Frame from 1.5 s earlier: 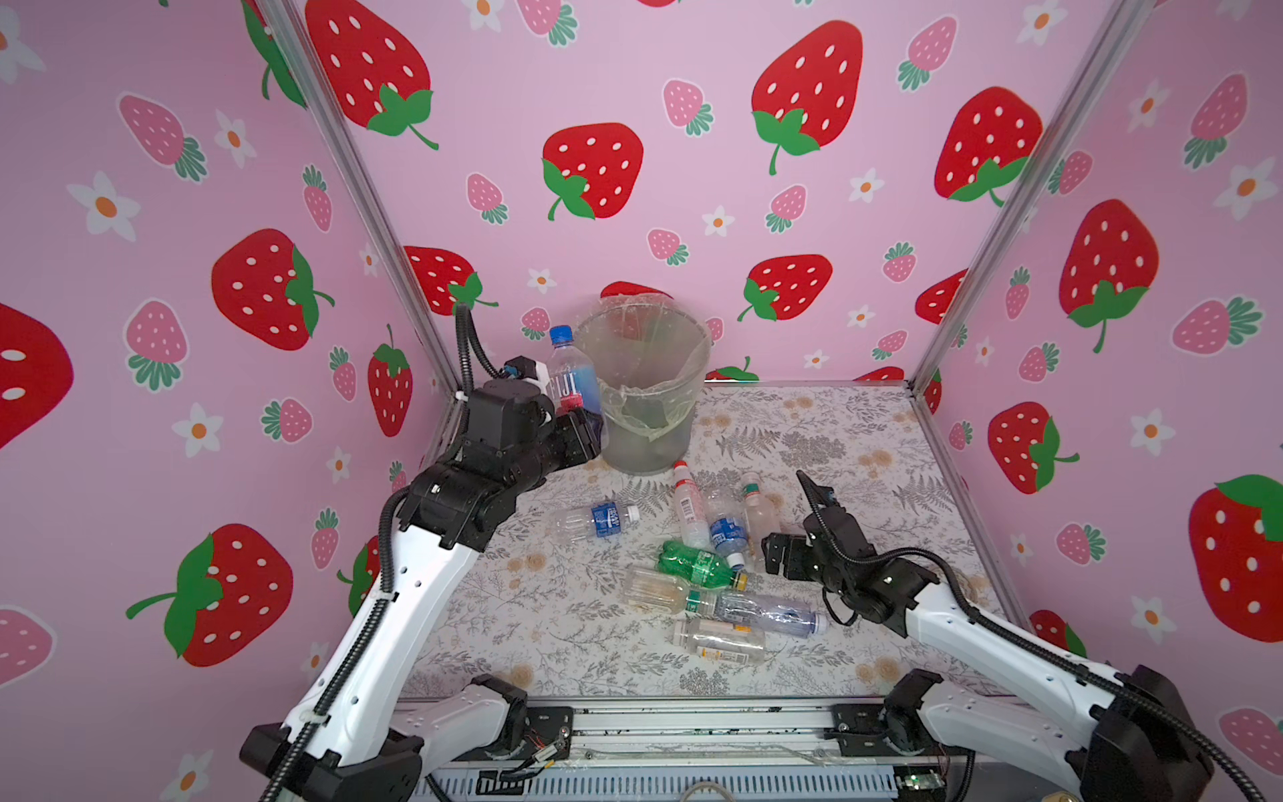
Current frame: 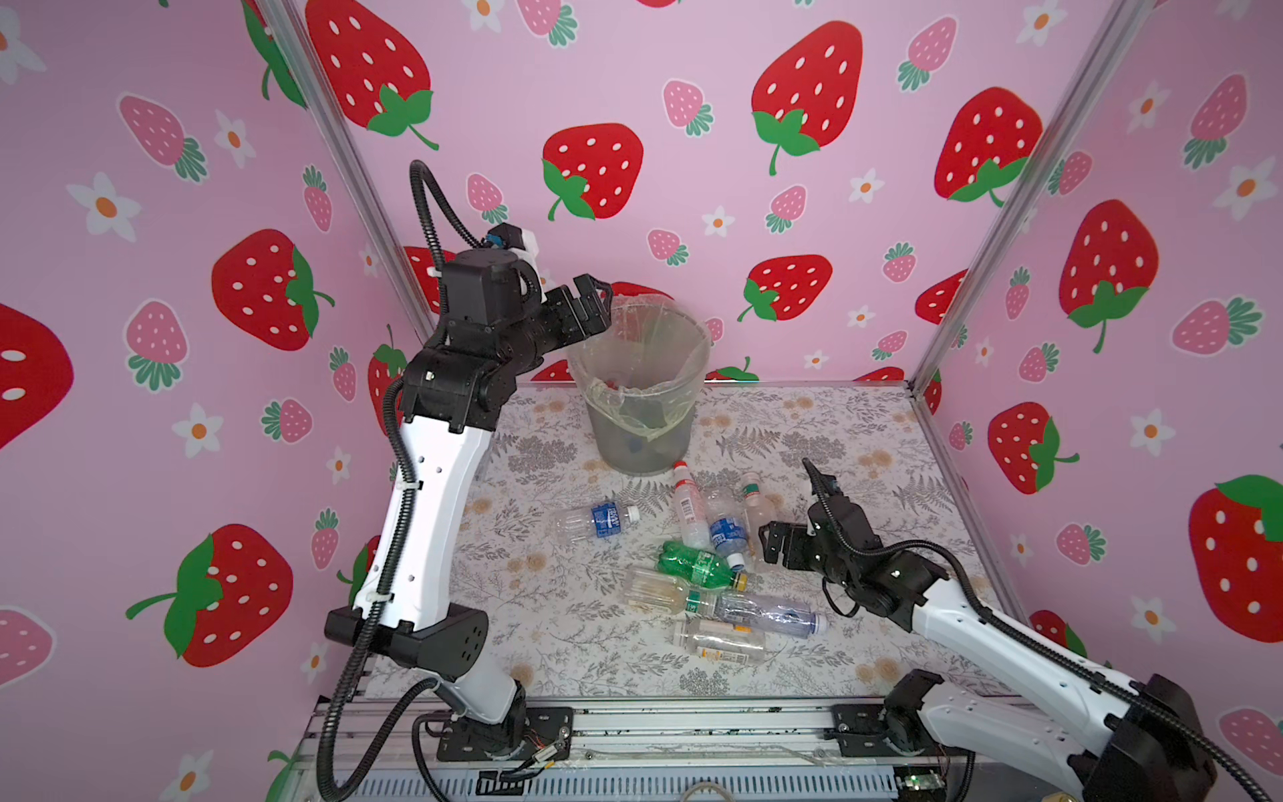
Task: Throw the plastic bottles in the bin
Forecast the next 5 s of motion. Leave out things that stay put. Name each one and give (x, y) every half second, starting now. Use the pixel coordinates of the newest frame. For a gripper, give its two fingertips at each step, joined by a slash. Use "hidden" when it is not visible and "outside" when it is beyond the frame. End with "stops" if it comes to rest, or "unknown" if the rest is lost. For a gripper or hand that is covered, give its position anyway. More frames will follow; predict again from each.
clear bottle with green neck band: (760, 515) (760, 515) (760, 515) (760, 515) (760, 515) (760, 515) (760, 514) (762, 506) (763, 478) (762, 437) (751, 394)
robot's left gripper: (559, 310)/(610, 291) (554, 383)/(605, 369) (546, 437)/(598, 426) (542, 479)/(593, 470) (539, 480)/(590, 473) (540, 488)/(590, 478) (540, 489)/(588, 477) (531, 494)/(576, 476) stops
robot's right gripper: (762, 529)/(807, 537) (762, 534)/(808, 540) (758, 542)/(805, 547) (751, 546)/(796, 546) (749, 548)/(790, 547) (750, 545)/(785, 545) (755, 543)/(783, 543) (756, 537)/(782, 538) (754, 511)/(778, 513) (754, 467)/(778, 468) (744, 421)/(767, 421)

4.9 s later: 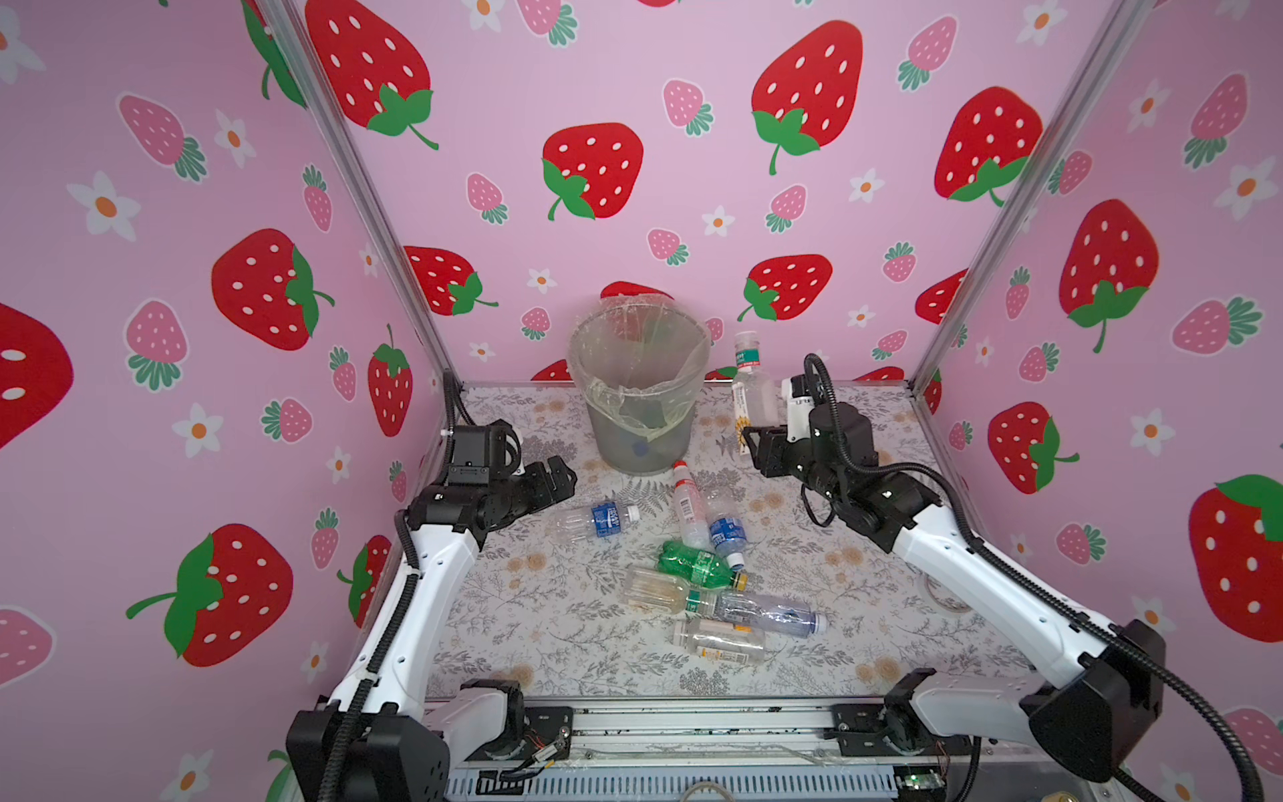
clear bottle with green neck band: (754, 395) (738, 393) (723, 390) (677, 378) (629, 379) hidden hidden hidden hidden hidden hidden
robot's left gripper: (530, 496)/(574, 477) (529, 496)/(574, 477) (530, 497)/(574, 478) (524, 498)/(568, 478) (518, 498)/(561, 476) (519, 496)/(561, 474) (519, 496)/(561, 474) (518, 496)/(562, 478) (525, 496)/(571, 486) (534, 479)/(579, 481) (569, 482)/(608, 504)
robot's right gripper: (747, 429)/(771, 430) (730, 410)/(753, 408) (734, 427)/(756, 423) (652, 346)/(689, 342) (640, 359)/(689, 352) (656, 350)/(707, 344) (677, 387)/(726, 381) (710, 432)/(758, 427) (743, 476)/(789, 474) (758, 502)/(804, 501) (766, 513)/(811, 514)

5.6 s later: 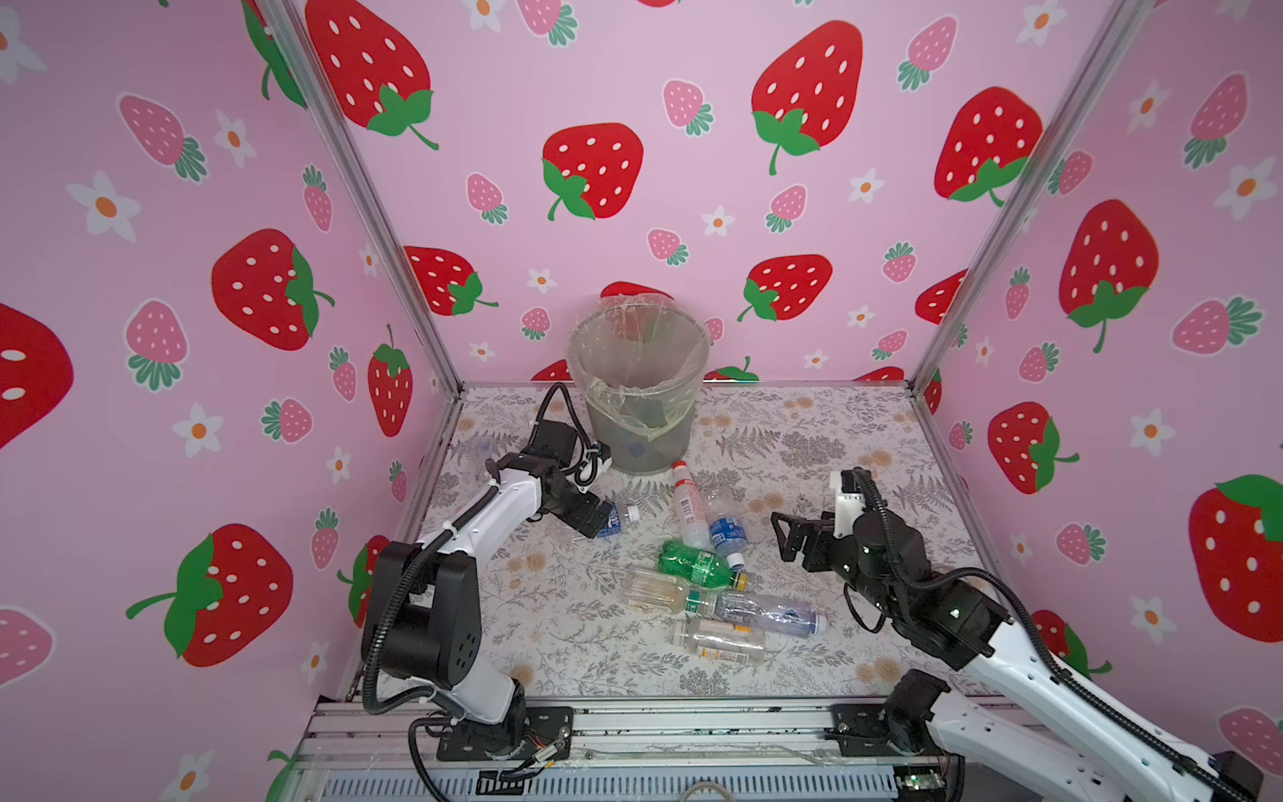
blue-label bottle with white cap: (599, 519) (600, 518) (601, 517) (597, 515) (577, 498) (558, 479) (549, 462) (554, 455) (556, 451) (548, 450) (553, 387)
robot's left gripper: (570, 498)/(605, 522) (567, 507)/(602, 531) (572, 516)/(599, 539) (572, 520)/(593, 538) (559, 513)/(584, 526) (534, 497)/(561, 498) (538, 486)/(563, 481) (547, 483)/(571, 478) (552, 466)/(575, 463) (544, 482)/(568, 479) (537, 416)/(563, 411)
robot's right gripper: (774, 514)/(820, 517) (786, 512)/(832, 516) (798, 515)/(843, 520) (798, 515)/(844, 520) (801, 518)/(846, 522) (796, 522)/(841, 526) (776, 529)/(822, 533) (757, 539)/(803, 543) (738, 521)/(783, 526) stops

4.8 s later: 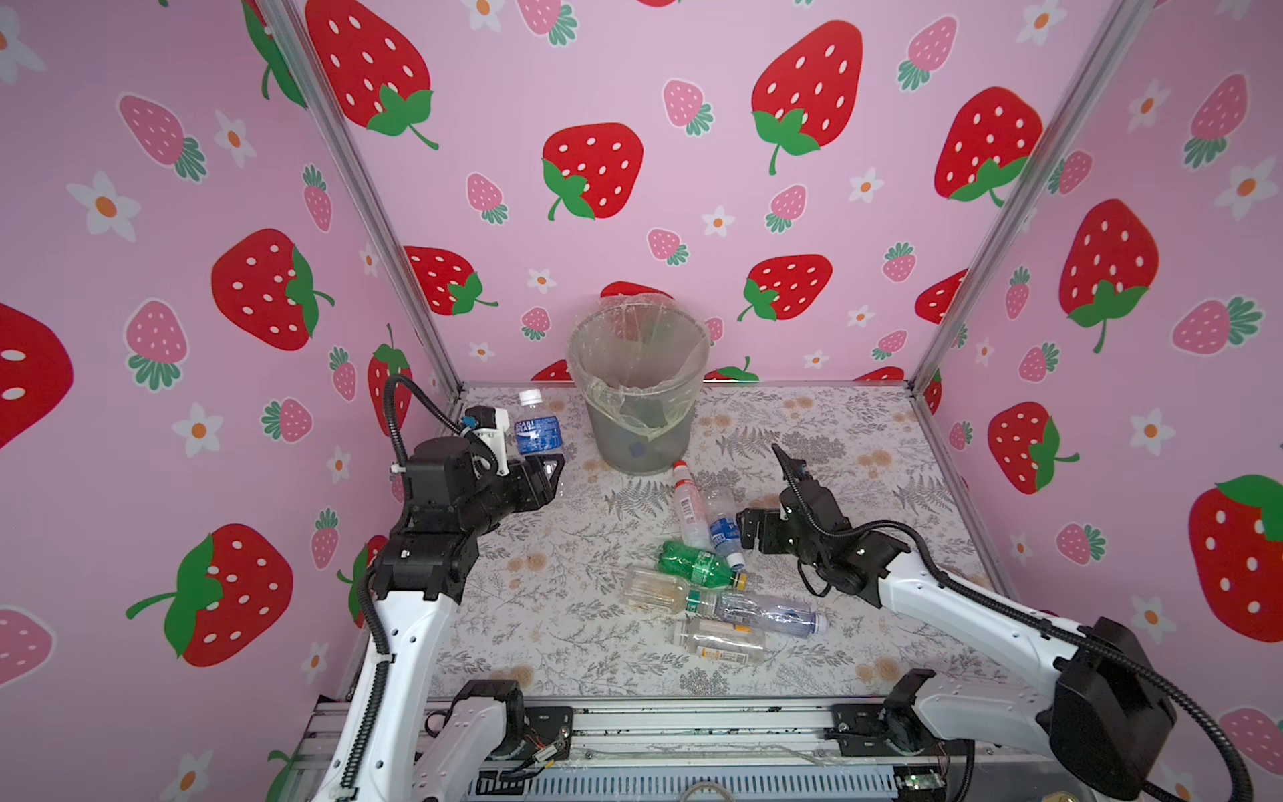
blue-label bottle with white cap: (539, 441) (578, 355) (636, 380) stops
robot's left gripper: (534, 464)/(561, 460) (572, 350)/(606, 345) (561, 314)/(610, 305) (538, 367)/(590, 361) (534, 425)/(584, 419) (554, 469)/(599, 462) (557, 481)/(600, 472) (563, 492)/(604, 481) stops
robot's right gripper: (739, 515)/(785, 519) (748, 516)/(793, 520) (754, 515)/(798, 522) (752, 519)/(797, 525) (753, 526)/(799, 531) (752, 533)/(798, 540) (746, 542)/(791, 549) (731, 535)/(774, 542) (715, 525)/(758, 530) (711, 525)/(748, 527) (713, 526)/(740, 527)

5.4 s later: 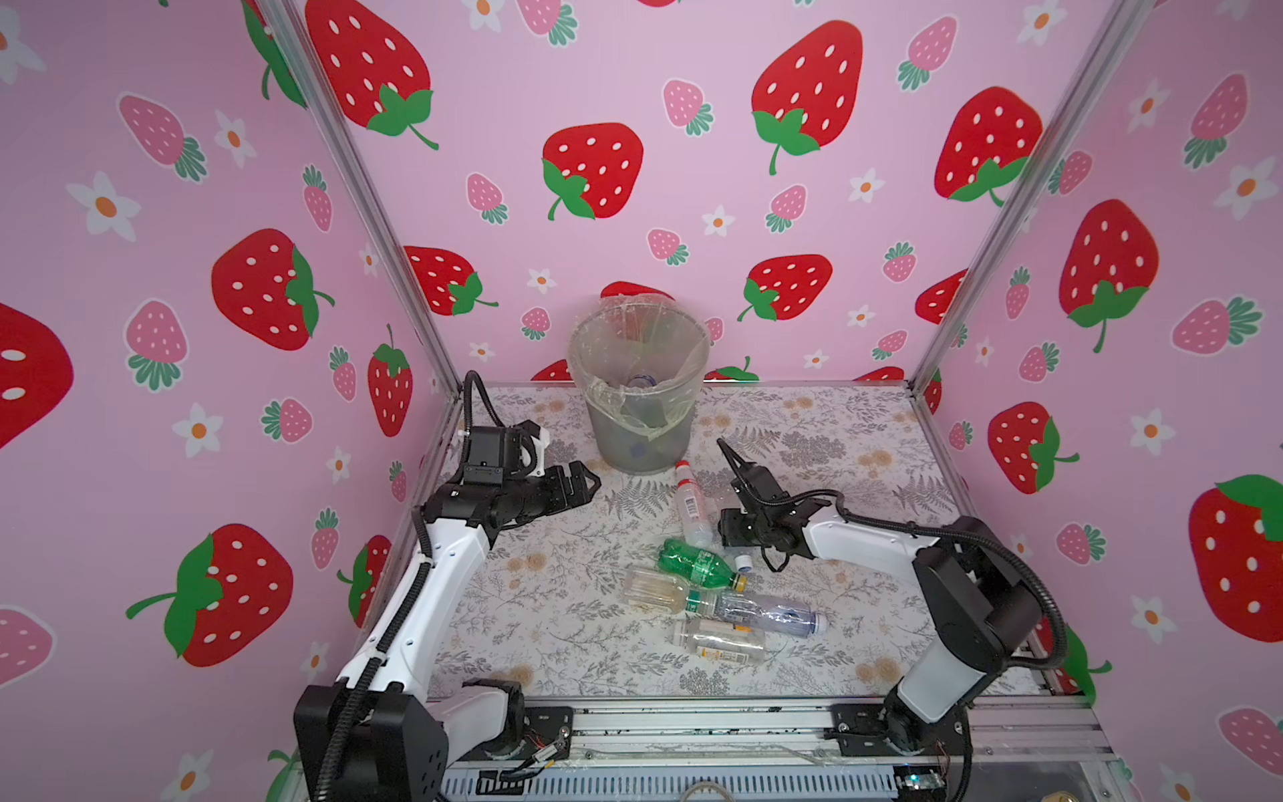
blue-label bottle with white cap: (732, 527) (746, 512) (756, 486) (747, 426) (756, 439) (696, 382) (639, 335) (639, 389) stops
robot's right gripper: (721, 526)/(746, 527) (740, 502)/(765, 505) (740, 483)/(765, 485) (730, 416)/(754, 417) (740, 432)/(763, 432) (726, 418)/(749, 417) (631, 283)/(678, 283) (662, 320)/(711, 319) (702, 403)/(749, 402) (735, 467)/(780, 474) (750, 501)/(793, 512)

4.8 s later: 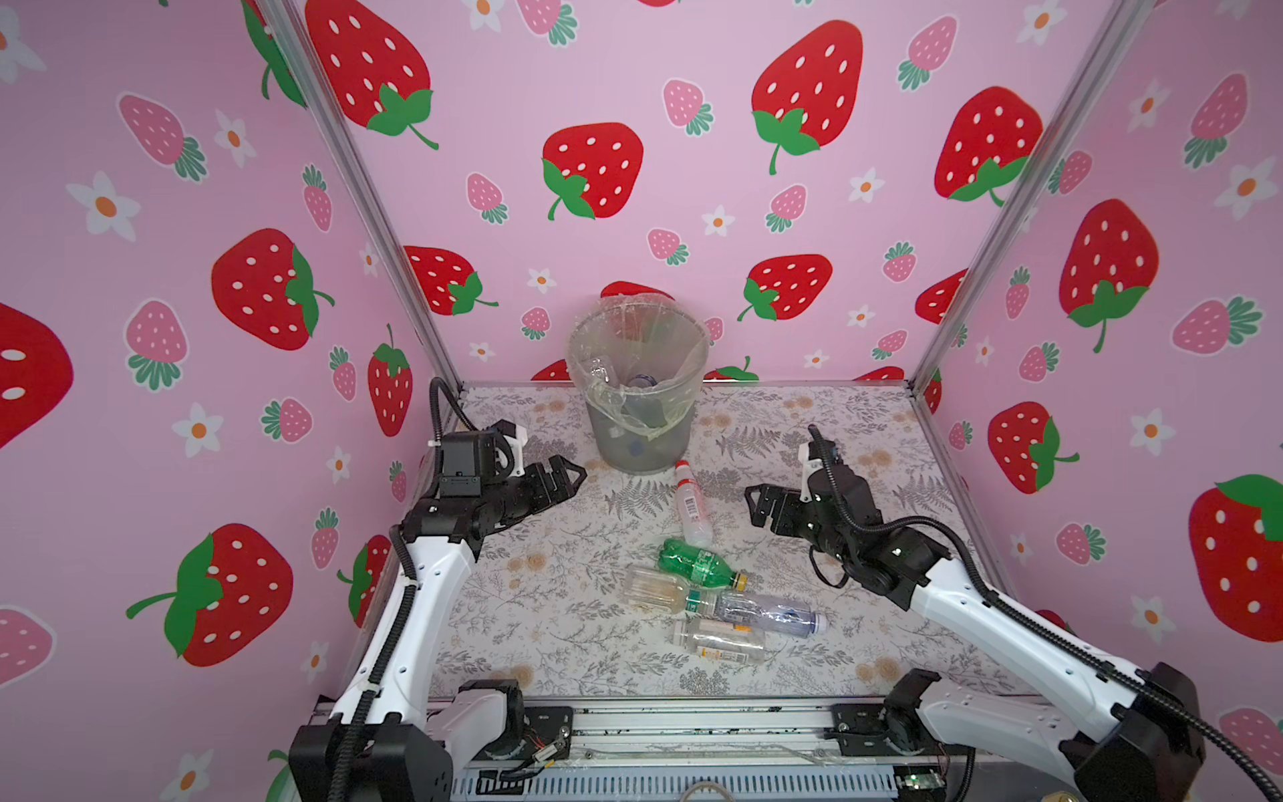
clear bottle with orange-white label: (724, 638) (724, 638) (724, 638) (724, 638) (724, 638) (724, 638) (724, 638) (720, 641) (713, 638) (702, 609) (686, 569)
robot's left gripper: (545, 492)/(583, 473) (570, 502)/(612, 494) (599, 542)/(643, 559) (648, 572)/(684, 613) (698, 613)/(724, 667) (707, 619)/(728, 669) (716, 627)/(734, 668) (712, 634)/(727, 672) (709, 639)/(722, 671) (708, 620)/(724, 652) (671, 570)/(691, 593)
robot's right gripper: (747, 490)/(790, 501) (752, 518)/(795, 527) (755, 539)/(798, 543) (759, 545)/(803, 546) (775, 543)/(821, 545) stops

